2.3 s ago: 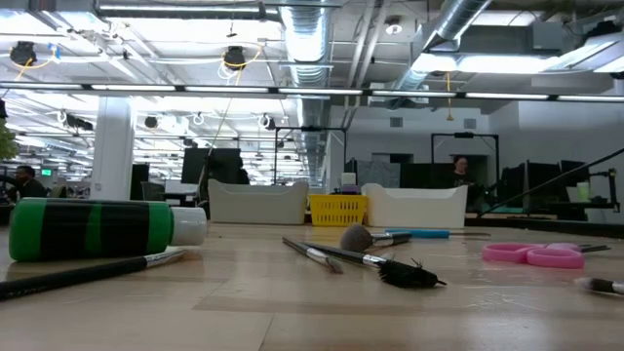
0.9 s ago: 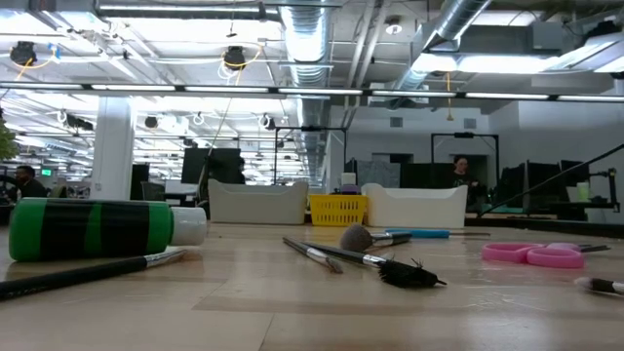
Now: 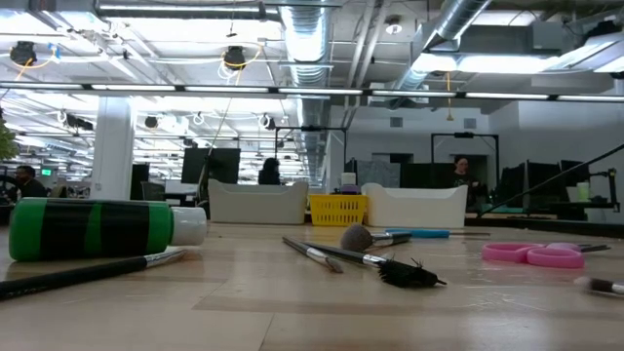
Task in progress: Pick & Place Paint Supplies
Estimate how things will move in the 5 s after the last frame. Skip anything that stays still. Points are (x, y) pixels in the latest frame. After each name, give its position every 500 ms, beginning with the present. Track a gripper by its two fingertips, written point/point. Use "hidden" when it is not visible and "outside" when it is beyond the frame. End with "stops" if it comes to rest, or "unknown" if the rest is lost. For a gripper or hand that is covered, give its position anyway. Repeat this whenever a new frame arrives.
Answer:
red paint bottle with black tape: hidden hidden hidden hidden hidden (334, 95) (325, 118) (319, 133) (317, 149) (319, 166) (322, 175)
robot's left gripper: outside outside outside outside outside (337, 57)/(344, 53) (324, 103)/(332, 102) (313, 122)/(321, 120) (314, 135)/(321, 133) (322, 148)/(330, 147) (322, 159)/(329, 158)

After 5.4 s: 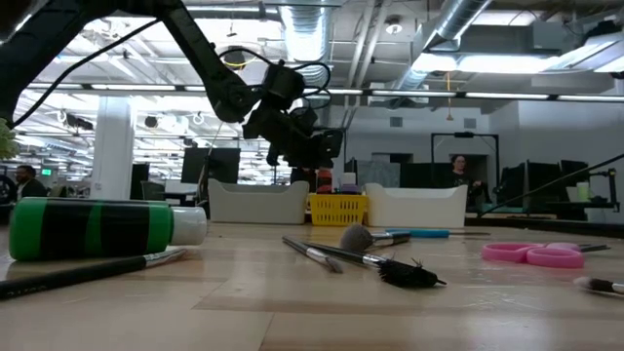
red paint bottle with black tape: (325, 183) (326, 182) (326, 183) (326, 185) (327, 186) (330, 187) (330, 188) (328, 194) stops
robot's left gripper: (322, 165)/(330, 164) (322, 164)/(330, 163) (322, 165)/(330, 164) (324, 165)/(332, 164) (326, 169)/(333, 167) (329, 170)/(336, 168) (332, 170)/(338, 168) (330, 178)/(336, 176) (326, 179)/(334, 178) (324, 178)/(336, 175) (324, 167)/(334, 165)

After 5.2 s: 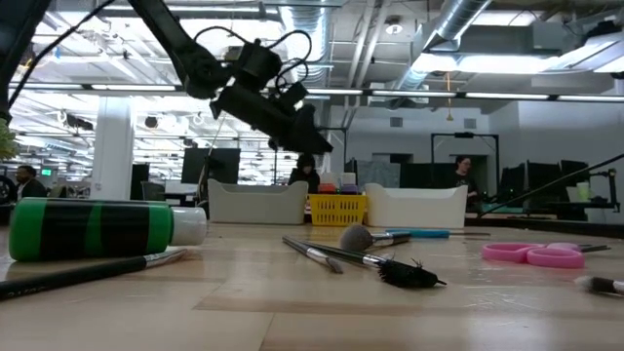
robot's left gripper: (323, 151)/(330, 149) (325, 181)/(325, 181) (326, 188)/(326, 188) (326, 187)/(326, 187) (325, 187)/(325, 187) (328, 186)/(328, 186) (340, 177)/(340, 177) (335, 179)/(335, 179) (333, 181)/(333, 181) (331, 184)/(331, 184) (329, 191)/(329, 191)

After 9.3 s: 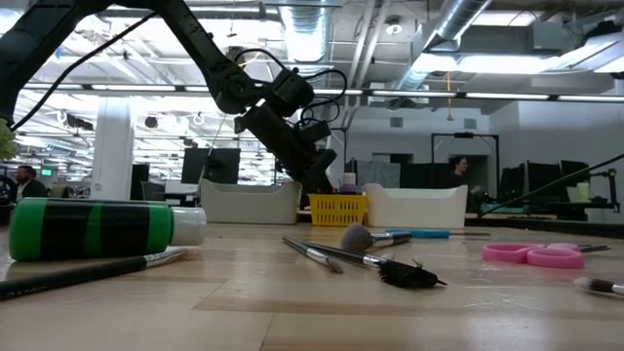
robot's left gripper: (330, 190)/(330, 190) (330, 188)/(330, 188) (329, 188)/(329, 188) (329, 188)/(329, 188) (328, 188)/(328, 188) (326, 190)/(326, 190) (332, 185)/(332, 185) (305, 165)/(305, 165) (196, 146)/(196, 146) (196, 185)/(196, 185) (214, 192)/(214, 192)

